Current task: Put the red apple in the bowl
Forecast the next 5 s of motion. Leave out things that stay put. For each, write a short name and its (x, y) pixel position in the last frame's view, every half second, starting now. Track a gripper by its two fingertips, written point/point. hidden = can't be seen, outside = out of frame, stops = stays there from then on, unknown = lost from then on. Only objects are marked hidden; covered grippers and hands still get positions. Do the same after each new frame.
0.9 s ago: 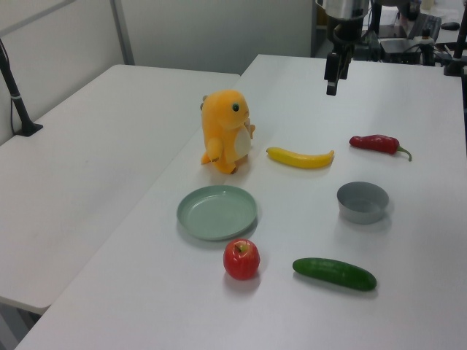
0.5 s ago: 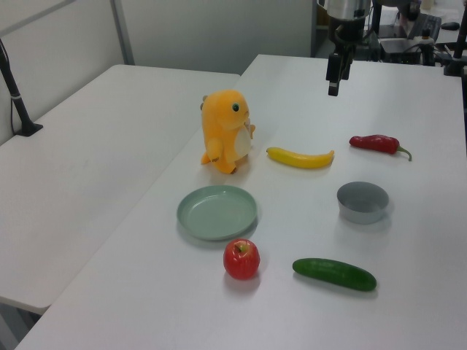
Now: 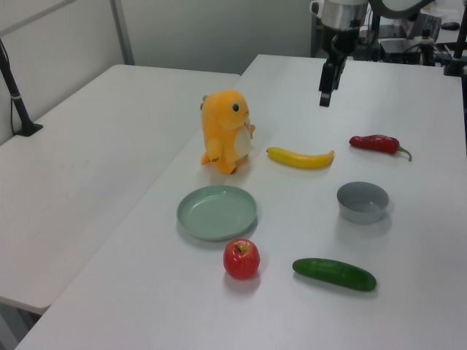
red apple: (242, 260) (242, 260) (242, 260) (242, 260) (242, 260) (241, 260) (239, 260) (247, 227) (320, 183) (352, 193) (356, 194)
gripper: (333, 89)/(324, 105) (297, 140)/(282, 156) (265, 198)/(251, 219) (249, 220)/(235, 243) (248, 237)/(235, 263) (248, 242)/(236, 268) (245, 246)/(236, 267) (251, 214)/(242, 233) (323, 166)/(323, 187) (352, 178)/(353, 199) (355, 178)/(355, 199)

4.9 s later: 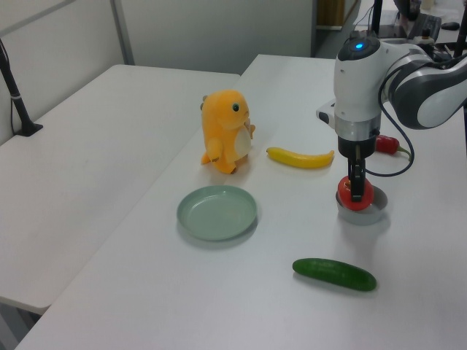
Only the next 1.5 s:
red apple: (355, 193) (358, 199) (360, 201) (361, 201)
gripper: (355, 178)/(356, 199) (354, 171)/(355, 197) (341, 118)/(331, 138) (338, 74)/(319, 85)

